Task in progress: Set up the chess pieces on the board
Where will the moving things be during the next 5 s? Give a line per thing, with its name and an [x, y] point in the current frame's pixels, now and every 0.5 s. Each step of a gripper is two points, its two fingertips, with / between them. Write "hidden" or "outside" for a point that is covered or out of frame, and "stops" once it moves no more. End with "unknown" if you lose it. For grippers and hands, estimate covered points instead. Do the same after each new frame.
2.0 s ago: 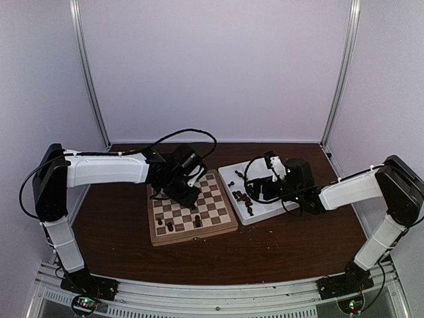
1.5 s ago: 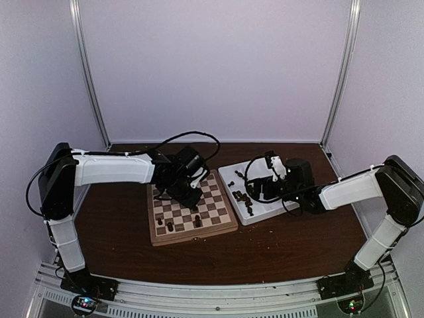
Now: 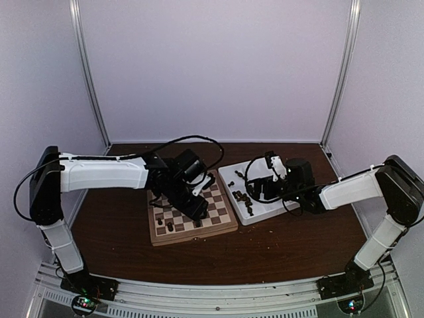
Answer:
tall dark chess piece: [197, 221] [197, 221] [193, 222] [186, 221] stops
robot's left gripper: [194, 210]/[205, 217] [196, 216]/[202, 220] [193, 218]/[196, 220] [185, 217]/[188, 219] [186, 216]/[189, 218] [187, 217]/[190, 219] [184, 216]/[193, 222] [188, 207]/[199, 214] [192, 202]/[202, 208] [193, 199]/[201, 204] [195, 203]/[200, 205]

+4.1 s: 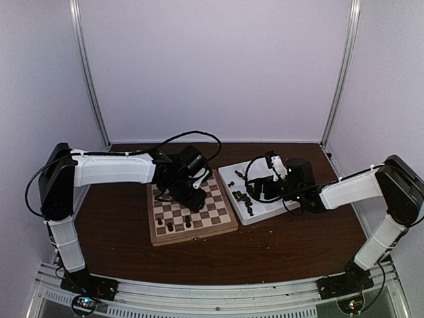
tall dark chess piece: [196, 207] [197, 207] [198, 207] [198, 208] [198, 215] [199, 219] stops
robot's left gripper: [192, 201]/[202, 207] [193, 200]/[201, 204] [196, 203]/[199, 205] [198, 204]/[200, 206] [199, 214]/[201, 216] [199, 216]/[201, 217] [198, 215]/[201, 217] [198, 215]/[201, 217] [197, 216]/[200, 218] [195, 214]/[203, 220] [193, 198]/[203, 205]

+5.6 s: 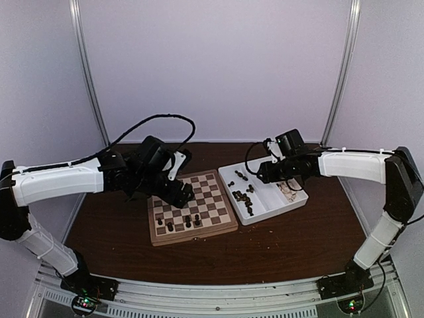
small dark pawn: [245, 197] [245, 197] [245, 197] [245, 197] [245, 197] [245, 197] [246, 197] [250, 196] stops
robot's left gripper: [173, 184]/[193, 196] [157, 180]/[180, 189] stops
robot's right gripper: [257, 176]/[268, 174] [247, 184]/[253, 180] [244, 185]/[249, 180] [247, 188]/[250, 184] [247, 190]/[249, 187] [246, 192]/[248, 189] [248, 195]/[251, 190] [251, 196]/[254, 192] [255, 192]/[257, 188] [254, 195]/[256, 192] [252, 197]/[255, 194]

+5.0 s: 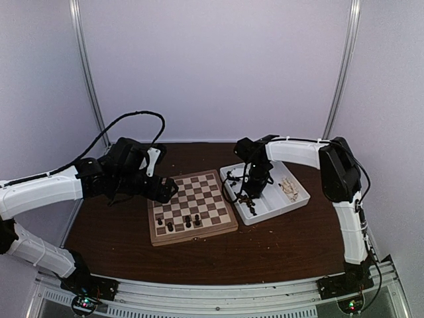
robot's left gripper: [154, 180]/[177, 189] [154, 181]/[178, 190] [154, 181]/[178, 190] [155, 181]/[178, 190] [154, 179]/[177, 188] [153, 179]/[177, 187] [153, 179]/[177, 187] [153, 179]/[177, 187] [153, 177]/[176, 185] [148, 159]/[171, 161] [141, 154]/[163, 152]
robot's right gripper: [252, 197]/[255, 194] [256, 199]/[258, 197] [257, 195]/[259, 192] [257, 197]/[260, 193] [258, 198]/[261, 194] [258, 197]/[260, 194] [258, 198]/[260, 195] [258, 200]/[261, 197] [259, 203]/[262, 199] [258, 201]/[261, 197] [254, 197]/[259, 194]

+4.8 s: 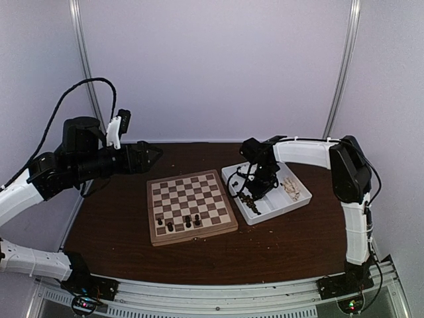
small dark pawn: [254, 198] [253, 197] [253, 196] [253, 197] [253, 197] [254, 197] [252, 191] [251, 183] [243, 179] [232, 178] [220, 176]
robot's left gripper: [140, 153]/[162, 151] [139, 147]/[158, 141] [135, 127]/[146, 114] [128, 128]/[137, 114] [142, 152]/[159, 143] [151, 163]/[170, 159] [154, 166]/[173, 165] [163, 171]/[182, 171] [173, 177]/[192, 179] [179, 179]/[196, 182] [179, 178]/[196, 181]
robot's right gripper: [256, 198]/[260, 195] [253, 194]/[258, 192] [253, 195]/[258, 192] [252, 195]/[256, 193] [252, 196]/[256, 194] [254, 197]/[257, 196] [256, 198]/[257, 197] [255, 180]/[257, 180] [240, 174]/[242, 173] [224, 171]/[226, 170] [217, 174]/[219, 174]

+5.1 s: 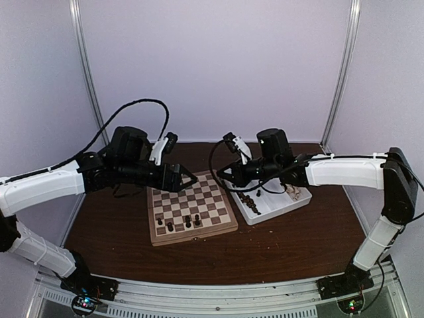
small dark pawn: [218, 176] [216, 176] [214, 176] [212, 185] [209, 196] [208, 203] stops
robot's left gripper: [178, 177]/[196, 180] [173, 170]/[191, 172] [174, 174]/[193, 175] [172, 182]/[190, 181] [174, 187]/[192, 187] [174, 187]/[192, 188] [174, 188]/[192, 188] [172, 186]/[191, 187] [172, 187]/[190, 190] [189, 185]/[205, 190] [200, 190]/[214, 196]
robot's right gripper: [217, 174]/[218, 173] [219, 170]/[220, 169] [215, 173]/[216, 172] [205, 189]/[206, 188] [207, 199]/[209, 198] [207, 202]/[209, 201] [206, 203]/[209, 201] [205, 204]/[210, 201] [212, 184]/[219, 180] [248, 174]/[257, 171] [257, 173]/[269, 170]

